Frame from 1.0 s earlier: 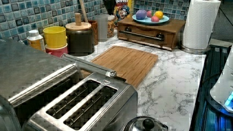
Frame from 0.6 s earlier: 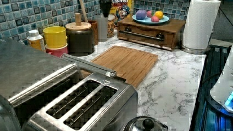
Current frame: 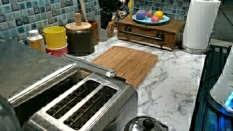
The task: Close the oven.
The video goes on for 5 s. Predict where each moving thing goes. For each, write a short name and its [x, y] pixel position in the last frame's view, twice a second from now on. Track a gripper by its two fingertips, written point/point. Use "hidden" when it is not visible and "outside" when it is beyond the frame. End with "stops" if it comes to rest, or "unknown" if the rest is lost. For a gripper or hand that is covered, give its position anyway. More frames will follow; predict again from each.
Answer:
silver toaster oven door: [86, 68] [86, 68] [86, 68] [86, 68] [86, 68] [86, 68] [86, 68] [86, 68] [85, 67] [84, 65] [77, 62]
black robot gripper: [105, 29]/[103, 28] [110, 32]/[107, 31] [104, 50]/[101, 48] [99, 64]/[96, 62] [97, 65]/[95, 63] [102, 68]/[99, 66] [99, 68]/[97, 66] [98, 69]/[96, 67] [97, 68]/[95, 66] [97, 65]/[94, 63] [88, 62]/[85, 60]

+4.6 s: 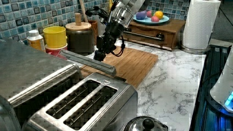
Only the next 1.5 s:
silver toaster oven door: [84, 65] [75, 61] [67, 57] [58, 54]
black robot gripper: [97, 64]/[94, 63] [85, 61]/[83, 60] [74, 59]/[71, 57] [63, 56]/[59, 54]

